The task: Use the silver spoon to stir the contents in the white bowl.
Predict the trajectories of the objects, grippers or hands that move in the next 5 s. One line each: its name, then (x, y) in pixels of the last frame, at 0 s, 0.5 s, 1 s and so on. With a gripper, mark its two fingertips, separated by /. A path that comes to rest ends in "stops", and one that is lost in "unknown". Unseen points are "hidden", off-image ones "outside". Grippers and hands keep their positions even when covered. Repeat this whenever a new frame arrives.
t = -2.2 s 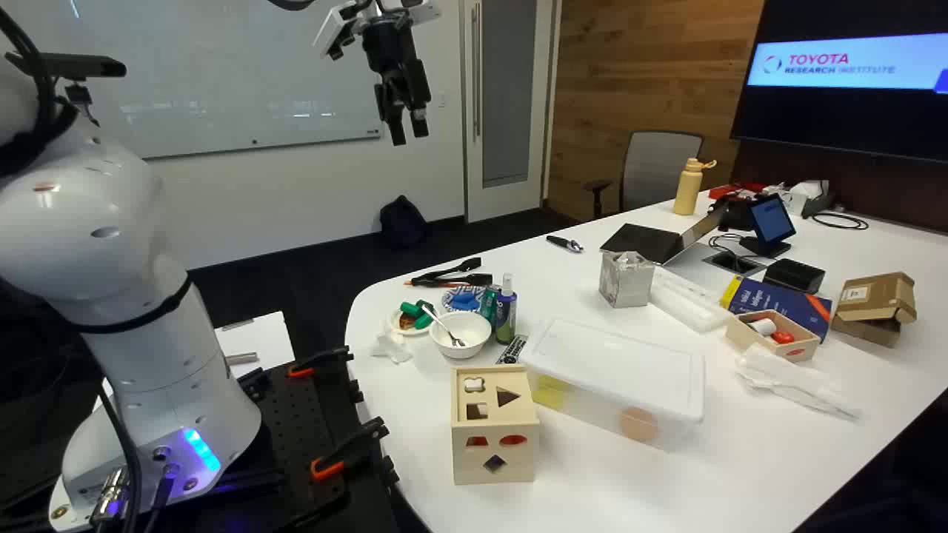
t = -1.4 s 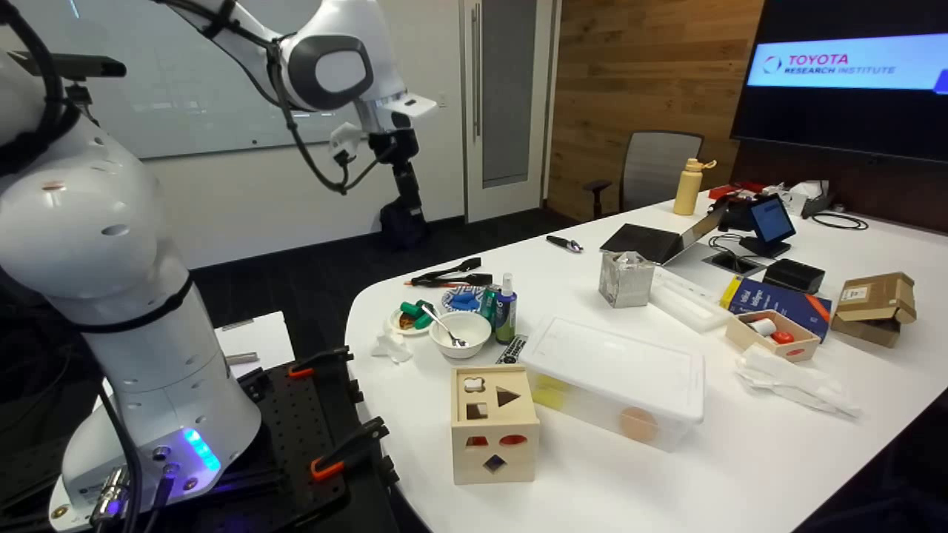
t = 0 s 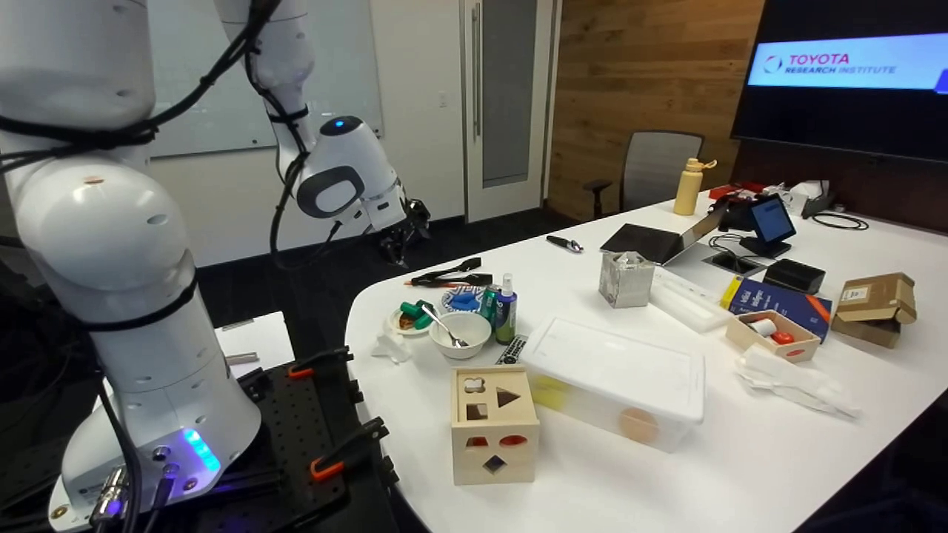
silver spoon: (444, 327) (444, 327) (444, 327) (444, 327) (444, 327) (447, 324) (438, 313) (428, 307) (421, 287) (419, 269) (420, 271)
green can: (493, 305) (493, 305) (493, 305) (493, 305) (493, 305) (496, 305) (510, 314) stops
gripper: (409, 265)/(427, 238) (402, 283)/(424, 259) (410, 301)/(434, 279) (421, 318)/(446, 298) (431, 324)/(448, 311) (437, 316)/(441, 312) (425, 303)/(426, 302) (413, 302)/(414, 301) (404, 280)/(404, 279) (397, 248)/(398, 247) (405, 261)/(406, 261)

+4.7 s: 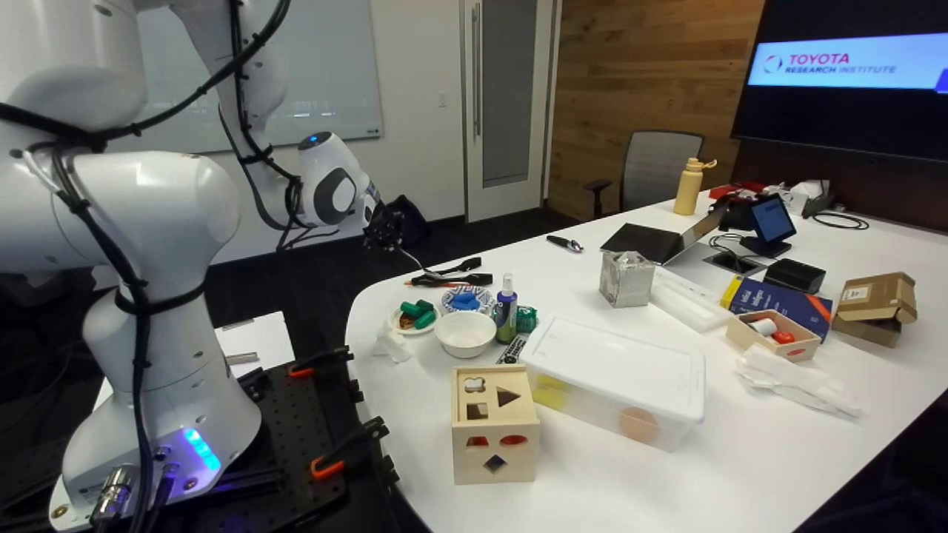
silver spoon: (419, 264) (421, 264) (424, 228) (423, 229) (456, 259) hidden hidden hidden hidden hidden (461, 321)
gripper: (400, 250)/(400, 249) (403, 260)/(404, 259) (402, 212)/(403, 211) (398, 202)/(399, 202) (444, 235)/(445, 235) (449, 282)/(450, 282) (428, 291)/(430, 290) (437, 294)/(438, 294) (445, 295)/(446, 294) (432, 291)/(433, 290) (443, 293)/(444, 292)

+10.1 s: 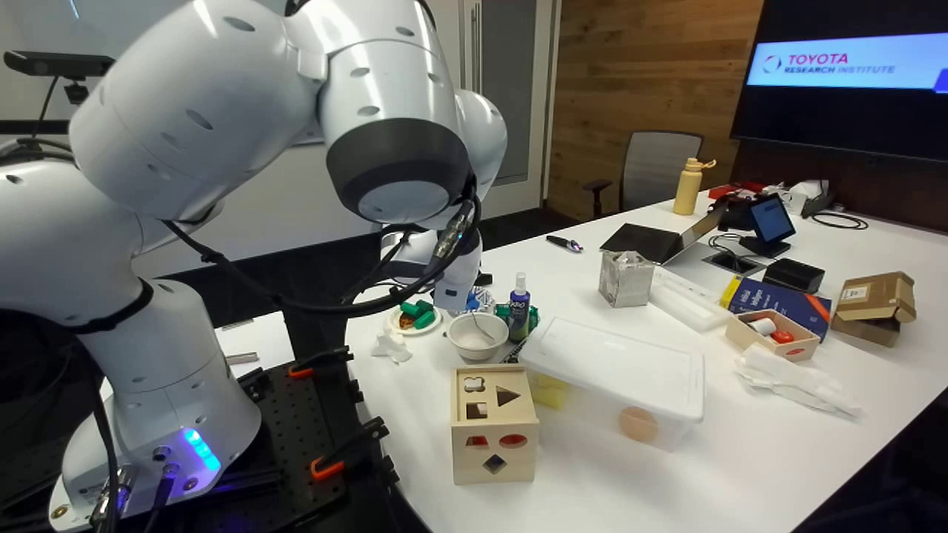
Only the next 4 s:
silver spoon: (474, 317) (463, 317) (427, 283) (422, 296) (422, 315) (425, 328) (424, 339) stops
gripper: (455, 296)/(456, 295) (446, 292)/(447, 291) (405, 260)/(406, 259) (398, 281)/(399, 280) (403, 298)/(404, 297) (407, 311)/(410, 308) (398, 329)/(416, 312) (386, 314)/(412, 293) (376, 279)/(402, 259)

